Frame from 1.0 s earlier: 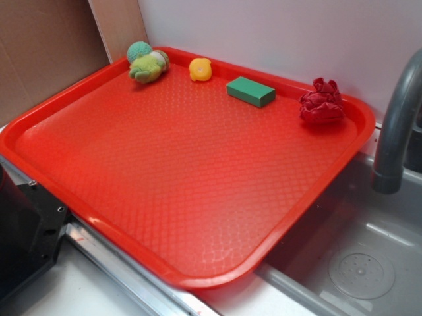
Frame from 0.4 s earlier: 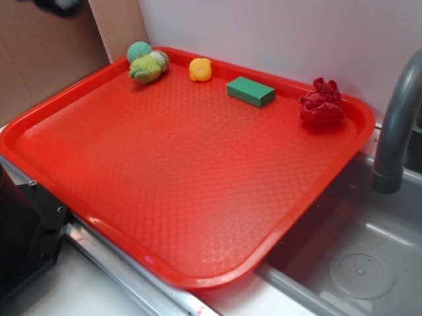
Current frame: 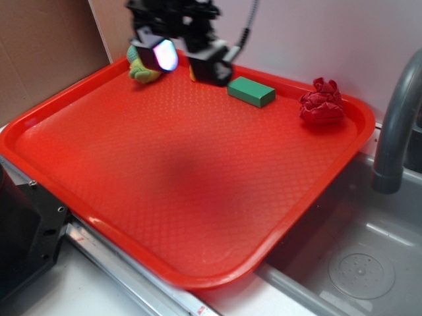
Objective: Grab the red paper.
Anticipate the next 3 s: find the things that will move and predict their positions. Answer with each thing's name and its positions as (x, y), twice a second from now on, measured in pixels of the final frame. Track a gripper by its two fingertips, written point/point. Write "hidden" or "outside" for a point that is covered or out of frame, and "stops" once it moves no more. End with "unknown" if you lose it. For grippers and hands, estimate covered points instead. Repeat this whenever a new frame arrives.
crumpled red paper: (322, 103) (322, 103) (322, 103) (317, 99) (321, 101) (219, 42) (158, 7)
robot's right gripper: (166, 62)/(209, 71) (277, 84)/(327, 89) (299, 77)/(346, 92) (297, 96)/(340, 114) (312, 110)/(345, 124) (233, 56)/(258, 62) (133, 6)/(157, 12)

